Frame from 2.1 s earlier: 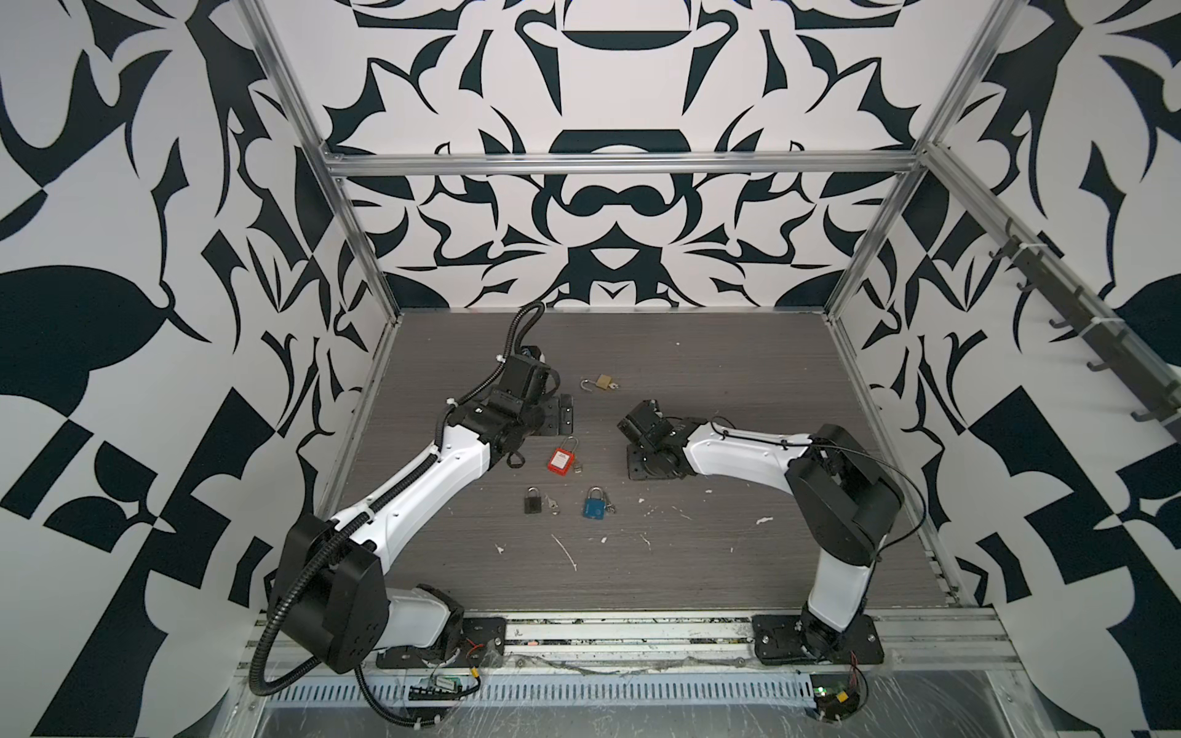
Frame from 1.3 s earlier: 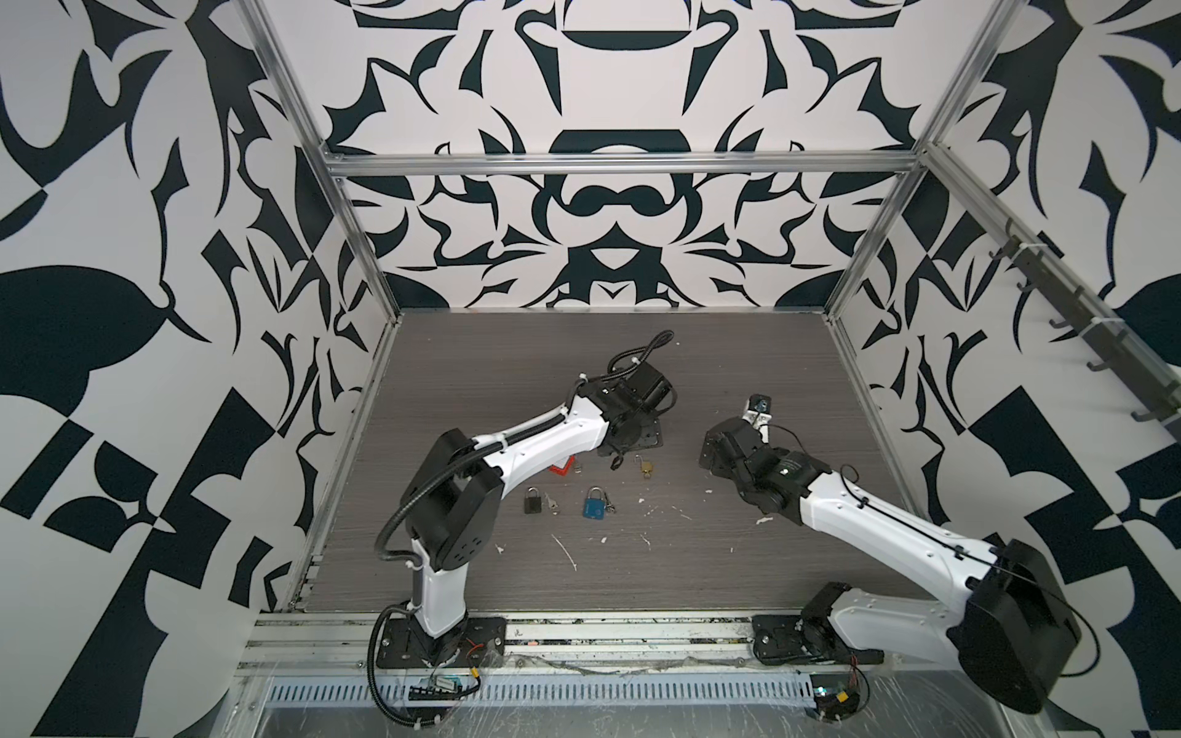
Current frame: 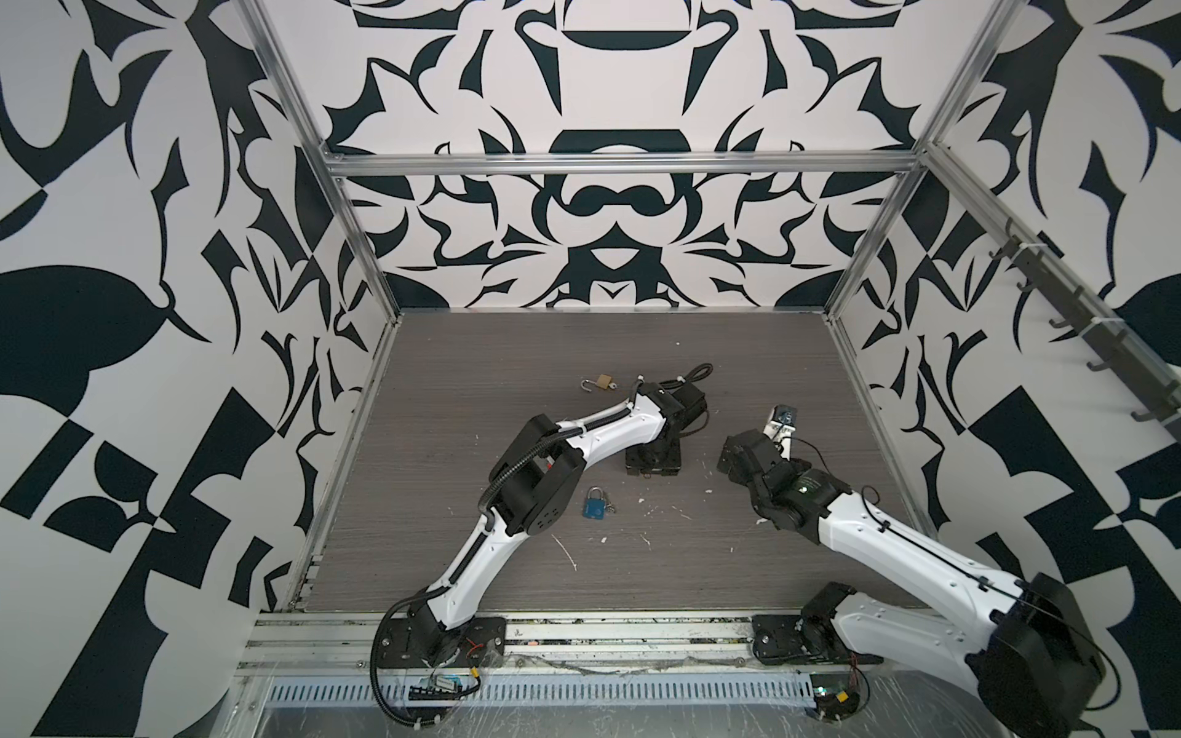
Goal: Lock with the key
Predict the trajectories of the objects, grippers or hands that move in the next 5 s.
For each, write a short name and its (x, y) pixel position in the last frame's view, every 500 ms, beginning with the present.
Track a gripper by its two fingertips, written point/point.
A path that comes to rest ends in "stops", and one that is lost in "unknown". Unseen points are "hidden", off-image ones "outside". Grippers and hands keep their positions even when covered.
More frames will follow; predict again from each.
robot's left gripper: (637, 472)/(661, 472) (634, 469)/(656, 469) (641, 466)/(654, 466) (645, 463)/(653, 464) (656, 434)/(663, 442) (657, 475)/(657, 486) (663, 466)/(663, 478) stops
robot's right gripper: (735, 445)/(785, 462) (734, 443)/(785, 460) (734, 443)/(785, 460) (735, 442)/(785, 459) (746, 403)/(790, 421) (691, 434)/(720, 434) (673, 450)/(696, 450) (666, 458)/(686, 457) (673, 459)/(686, 456) (668, 467)/(673, 465) (671, 464)/(676, 462)

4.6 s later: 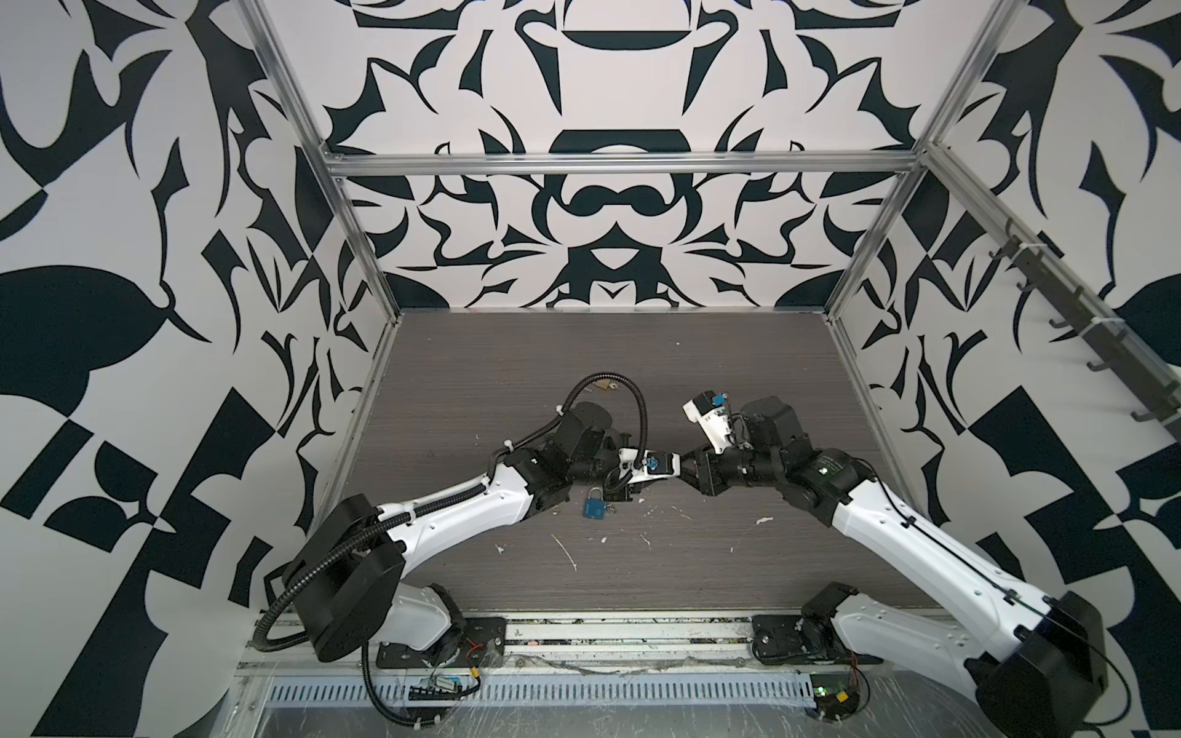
robot's left gripper: (664, 465)/(664, 476) (663, 465)/(664, 476) (662, 464)/(663, 475) (660, 458)/(660, 470) (658, 454)/(660, 465) (660, 450)/(661, 460) (657, 452)/(659, 463) (656, 450)/(658, 461) (652, 446)/(654, 456) (652, 447)/(655, 457) (635, 431)/(642, 439)
robot's right gripper: (668, 467)/(674, 465) (671, 464)/(675, 462) (670, 464)/(670, 464) (666, 460)/(667, 460) (664, 456)/(665, 456) (663, 451)/(664, 451) (660, 453)/(660, 453) (657, 452)/(657, 452) (653, 447)/(653, 447) (661, 446)/(670, 445) (687, 426)/(705, 419)

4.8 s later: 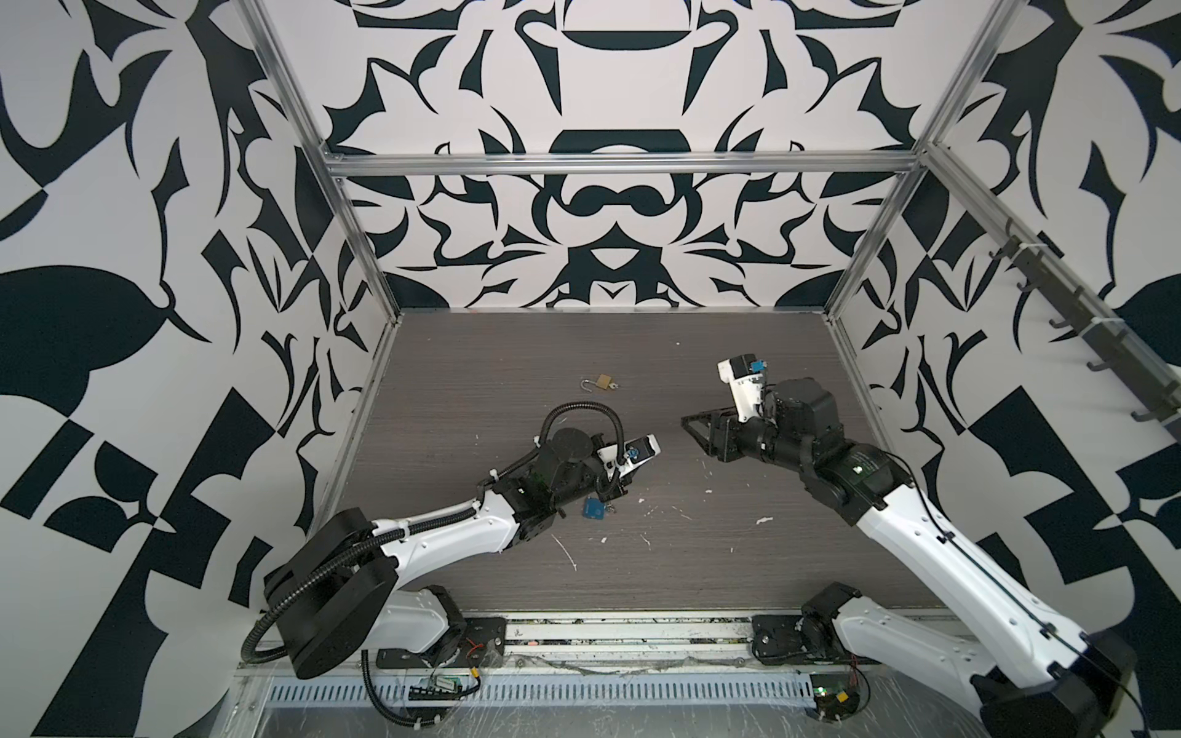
robot's left gripper: (642, 446)/(647, 456) (606, 397)/(615, 398) (596, 414)/(601, 407) (598, 417)/(602, 411) (596, 420)/(600, 413) (594, 419)/(598, 412) (594, 419)/(598, 412) (593, 418)/(597, 411) (571, 398)/(576, 391) (567, 379)/(573, 373) (624, 449)/(633, 450)
robot's right gripper: (682, 421)/(699, 418) (680, 449)/(693, 441) (632, 444)/(643, 436) (609, 429)/(618, 423) (602, 424)/(607, 421) (600, 428)/(606, 425) (597, 427)/(603, 423) (598, 424)/(598, 424) (605, 437)/(605, 437) (637, 457)/(637, 456) (690, 458)/(691, 458)

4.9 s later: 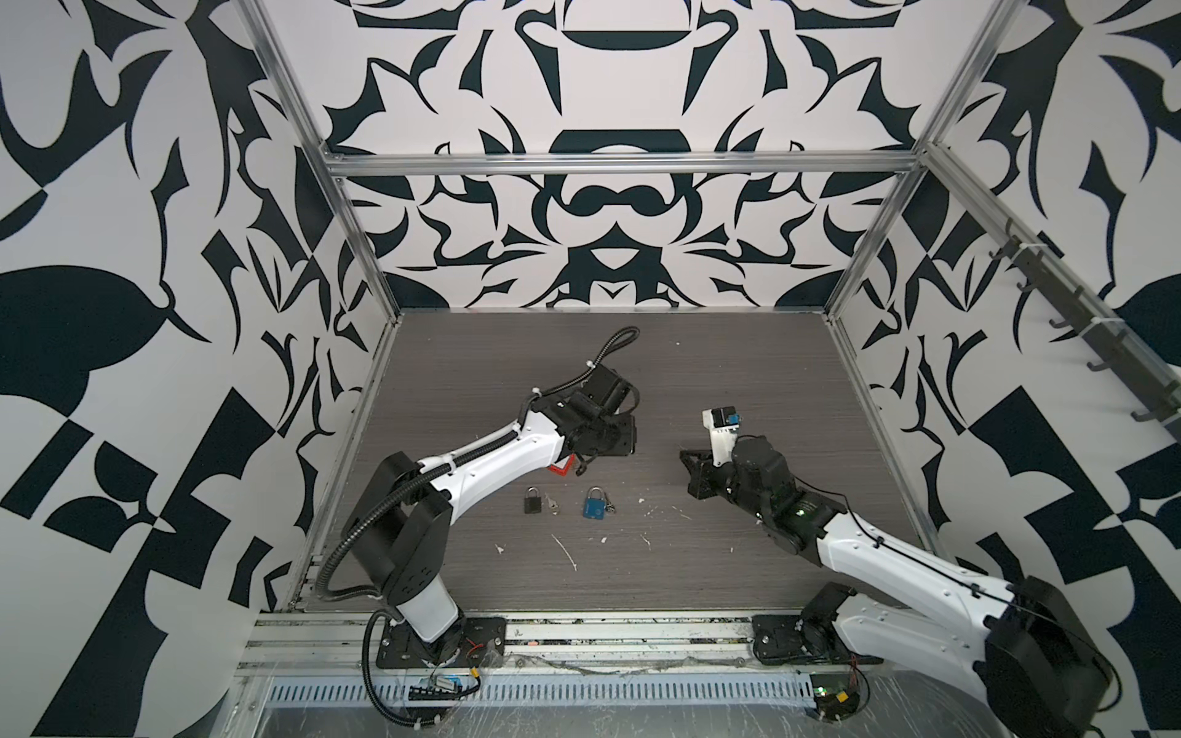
robot's left gripper: (621, 440)/(630, 440) (629, 462)/(638, 464) (627, 461)/(636, 463) (624, 462)/(637, 466) (620, 439)/(645, 446) (548, 390)/(586, 394) (531, 390)/(570, 391) (532, 391)/(570, 393) (532, 391)/(571, 392) (523, 394)/(571, 393) (483, 415)/(524, 391)
robot's right gripper: (682, 454)/(683, 454) (692, 466)/(693, 466) (688, 467)/(689, 467) (687, 467)/(688, 467) (685, 469)/(685, 469) (656, 474)/(656, 474) (646, 469)/(647, 469) (641, 466)/(642, 466) (634, 464)/(642, 465) (645, 452)/(660, 453) (638, 415)/(667, 404)

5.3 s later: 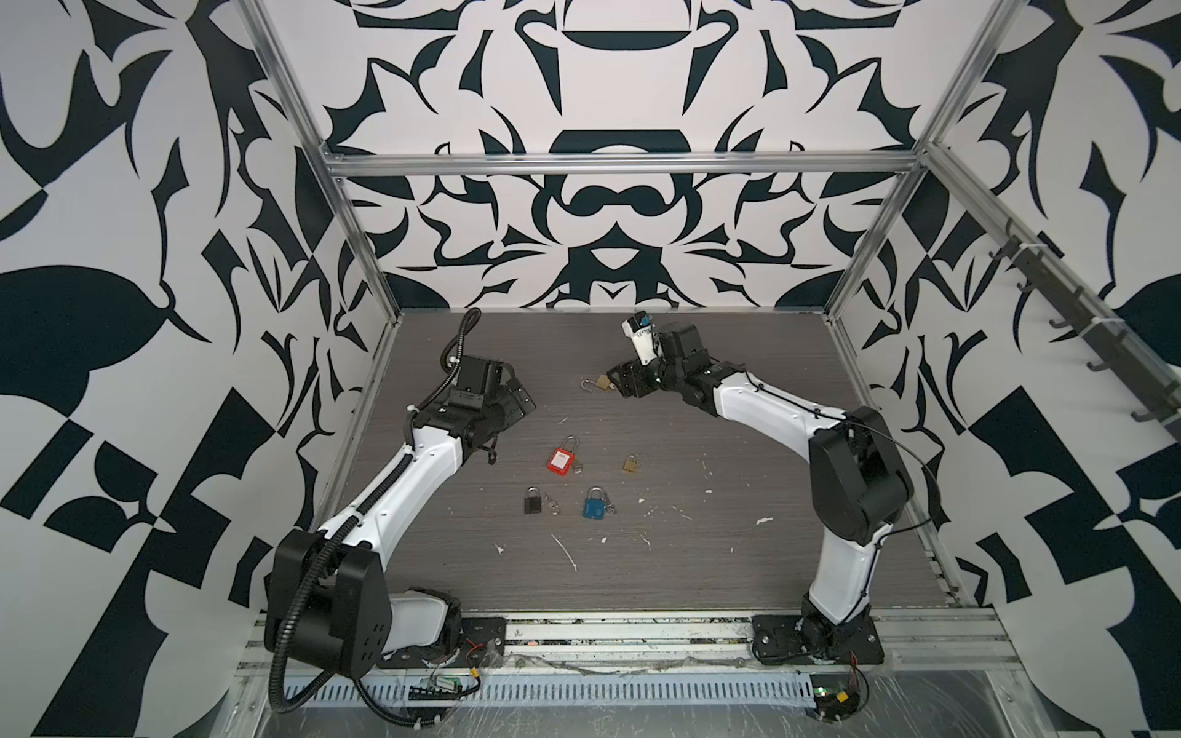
large brass padlock: (602, 382) (602, 382) (601, 383) (600, 386) (605, 399) (612, 423) (611, 434) (611, 434) hidden hidden hidden
robot's left gripper: (484, 425)/(524, 397) (491, 423)/(530, 398) (495, 425)/(534, 399) (494, 425)/(533, 399) (495, 423)/(533, 397) (494, 428)/(531, 401) (510, 436)/(543, 411) (584, 421)/(618, 412) (599, 435)/(629, 431) stops
robot's right gripper: (609, 374)/(636, 362) (597, 394)/(620, 381) (596, 387)/(614, 373) (590, 388)/(601, 376) (606, 402)/(616, 394) (606, 425)/(620, 422) (612, 404)/(646, 400) (695, 411)/(740, 418) (684, 416)/(724, 424) (676, 425)/(715, 432) (673, 427)/(712, 434)

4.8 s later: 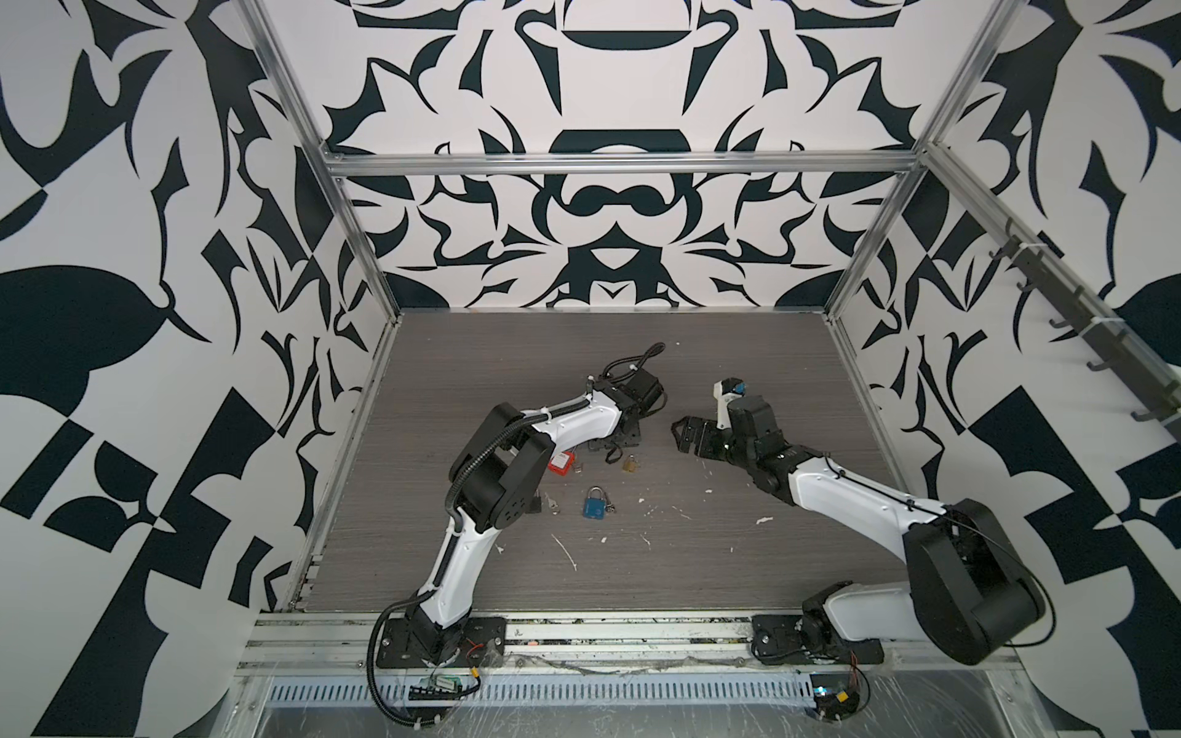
robot's left gripper: (597, 439)/(622, 436) (600, 434)/(621, 432) (603, 431)/(618, 430) (621, 397)/(635, 402) (636, 425)/(642, 441) (640, 446)/(641, 465) stops
robot's right gripper: (673, 427)/(712, 434) (673, 427)/(712, 434) (673, 426)/(712, 434) (683, 398)/(722, 407) (680, 389)/(717, 389) (665, 426)/(691, 426) (669, 425)/(696, 425) (657, 432)/(680, 429) (664, 437)/(678, 436) (669, 434)/(683, 431) (647, 440)/(661, 433)

